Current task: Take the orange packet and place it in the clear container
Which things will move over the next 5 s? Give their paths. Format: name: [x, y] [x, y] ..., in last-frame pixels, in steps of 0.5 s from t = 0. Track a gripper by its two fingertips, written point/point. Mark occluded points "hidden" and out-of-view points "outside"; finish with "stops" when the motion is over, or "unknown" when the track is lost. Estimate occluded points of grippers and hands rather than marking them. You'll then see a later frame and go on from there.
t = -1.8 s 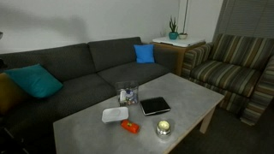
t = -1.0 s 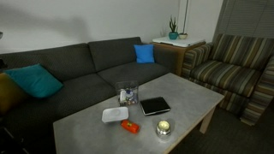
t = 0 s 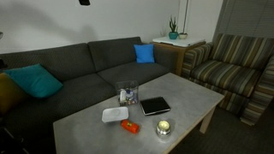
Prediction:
gripper: outside/[87, 3] [109, 27]/[81, 27] [107, 48]/[85, 42] [103, 59]/[91, 49] [112, 76]/[107, 65] [113, 80]/[114, 69] [116, 94]/[119, 83] [120, 106]/[123, 95] [122, 120]/[124, 108] [121, 121]/[124, 110] [121, 129]/[127, 119]

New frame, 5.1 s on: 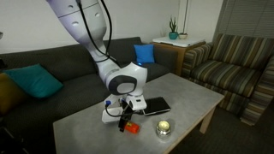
orange packet: [130, 127] [130, 127] [130, 127] [130, 127] [138, 121] [140, 103] [141, 84] [136, 79] [130, 81] [125, 86] [127, 88]
gripper: [122, 130]/[128, 119] [127, 132]/[132, 121] [126, 130]/[130, 121] [127, 127]/[128, 124] [134, 122]/[135, 120] [146, 104]/[146, 102] [144, 84]/[143, 83] [133, 74]/[132, 72] [126, 85]/[126, 83] [123, 86]/[123, 85] [125, 89]/[125, 88]

